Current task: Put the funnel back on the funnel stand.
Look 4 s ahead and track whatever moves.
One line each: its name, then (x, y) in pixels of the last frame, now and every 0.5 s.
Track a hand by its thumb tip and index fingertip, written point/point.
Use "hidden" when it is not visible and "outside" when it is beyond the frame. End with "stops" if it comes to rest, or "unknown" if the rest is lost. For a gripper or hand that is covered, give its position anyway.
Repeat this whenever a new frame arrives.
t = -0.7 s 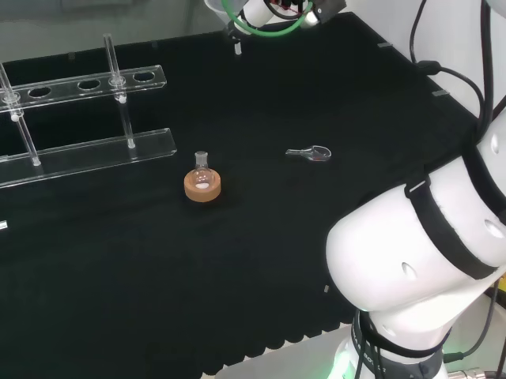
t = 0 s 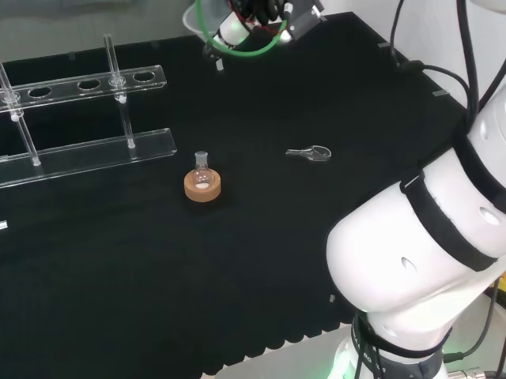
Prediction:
translucent plastic funnel: (209, 32) (181, 38) (153, 43) (139, 35) (134, 35) (131, 37) (134, 43) (138, 56) (142, 70)
five-fingered robot hand: (210, 53)/(223, 45) (181, 58)/(195, 51) (153, 64)/(167, 56) (138, 55)/(152, 49) (133, 53)/(146, 47) (130, 53)/(143, 46) (134, 58)/(145, 50) (135, 59)/(143, 40) (137, 61)/(140, 30)

